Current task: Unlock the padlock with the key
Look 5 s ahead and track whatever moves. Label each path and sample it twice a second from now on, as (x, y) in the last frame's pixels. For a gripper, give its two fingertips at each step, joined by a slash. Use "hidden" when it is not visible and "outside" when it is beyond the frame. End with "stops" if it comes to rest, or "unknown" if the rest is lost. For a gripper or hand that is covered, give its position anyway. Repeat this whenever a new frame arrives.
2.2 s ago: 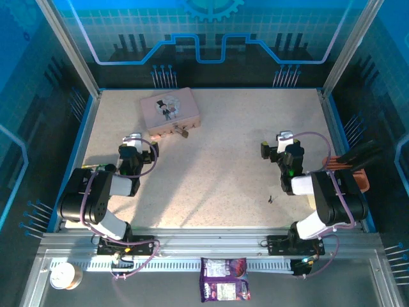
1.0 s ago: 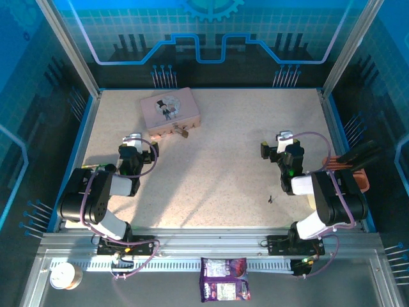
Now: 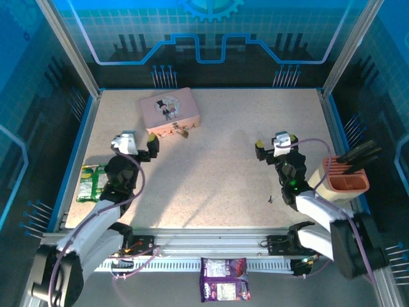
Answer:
robot's left gripper: (127, 134)/(151, 133) (114, 148)/(134, 137) (150, 162)/(170, 158) (174, 184)/(195, 184) (179, 188)/(199, 187) (178, 187)/(198, 187) (178, 187)/(198, 187) (178, 187)/(198, 187) (178, 187)/(198, 187) (178, 187)/(198, 187) (172, 179)/(191, 173)
robot's right gripper: (261, 140)/(285, 135) (274, 130)/(298, 134) (262, 158)/(284, 160) (253, 184)/(272, 185) (256, 198)/(270, 199) (263, 202)/(271, 202) (266, 198)/(274, 198) (267, 200)/(273, 200) (269, 199)/(271, 199) (272, 198)/(272, 198) (250, 186)/(250, 186)

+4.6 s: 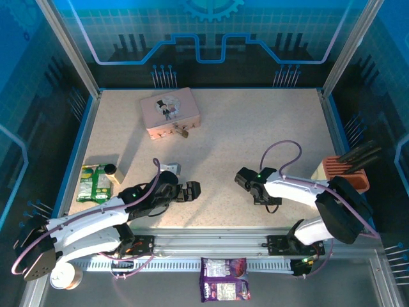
small metal key: hidden hidden hidden hidden (205, 179) (204, 178) (205, 176) (213, 169) (217, 166) stops
robot's left gripper: (177, 187)/(198, 187) (174, 177)/(192, 171) (190, 175)/(202, 169) (198, 174)/(207, 170) (199, 174)/(205, 171) (201, 174)/(203, 172) (201, 170)/(201, 170) (207, 160)/(207, 160) (217, 160)/(218, 160) (218, 162)/(219, 163) (219, 164)/(219, 164)
robot's right gripper: (271, 198)/(272, 198) (241, 185)/(242, 184) (220, 184)/(220, 183) (209, 184)/(210, 183) (208, 181)/(209, 180) (208, 180)/(208, 180) (205, 183)/(212, 177) (224, 169)/(232, 166) (220, 173)/(224, 171) (220, 170)/(224, 168) (218, 171)/(220, 170)

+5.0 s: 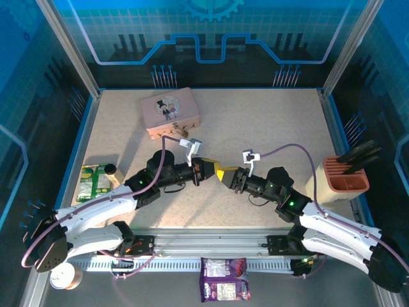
small metal key: (218, 168) (218, 168) (219, 168) (222, 167) (231, 164) (237, 167) (239, 170) (240, 172) (244, 174) stops
pink tin box: (170, 113) (170, 113) (170, 113) (170, 113) (170, 113) (170, 113) (170, 113) (171, 113) (174, 113) (183, 124) (199, 139)
robot's left gripper: (219, 164)/(219, 164) (219, 163)/(219, 163) (219, 163)/(219, 163) (203, 156)/(214, 160) (167, 148)/(188, 143) (175, 142)/(191, 133) (178, 135)/(189, 127) (179, 132)/(184, 128) (186, 131)/(188, 130) (199, 145)/(200, 144) (211, 164)/(212, 164)
robot's right gripper: (218, 171)/(220, 170) (219, 171)/(220, 170) (221, 171)/(221, 171) (225, 169)/(225, 169) (236, 166)/(236, 166) (241, 170)/(241, 170) (243, 174)/(243, 174) (243, 176)/(244, 176) (248, 177)/(248, 177) stops

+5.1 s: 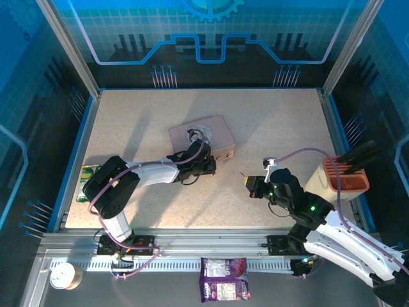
small metal key: (243, 175) (243, 175) (242, 175) (242, 176) (242, 177) (240, 178) (237, 181) (232, 185) (227, 185) (223, 186) (220, 186)
robot's left gripper: (212, 165)/(213, 165) (209, 172)/(214, 172) (203, 176)/(215, 175) (205, 176)/(217, 173) (208, 175)/(215, 173) (211, 174)/(214, 173) (212, 175)/(215, 174) (211, 176)/(213, 175) (214, 176)/(215, 175) stops
robot's right gripper: (247, 178)/(247, 178) (247, 178)/(247, 178) (246, 178)/(246, 178) (245, 179)/(245, 179) (245, 180)/(246, 180) (245, 180)/(245, 180) (240, 183)/(241, 183) (236, 190)/(236, 190) (230, 188)/(231, 188) (225, 187)/(225, 187) (223, 188)/(223, 188)

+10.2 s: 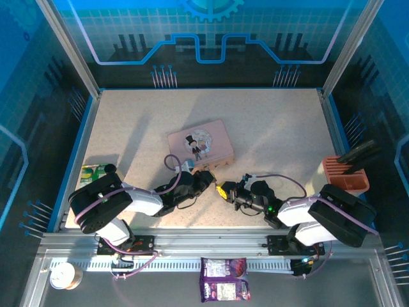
small metal key: (216, 185) (215, 185) (216, 186) (217, 186) (217, 186) (217, 186) (217, 185) (218, 185) (219, 185) (222, 184) (224, 185)
robot's right gripper: (219, 186)/(219, 187) (218, 187)/(218, 187) (219, 187)/(219, 188) (219, 188)/(219, 189) (220, 187)/(220, 187) (220, 188)/(220, 188) (220, 188)/(220, 188) (220, 187)/(220, 188) (221, 185)/(221, 186) (226, 185)/(226, 186) (227, 187)/(227, 187)

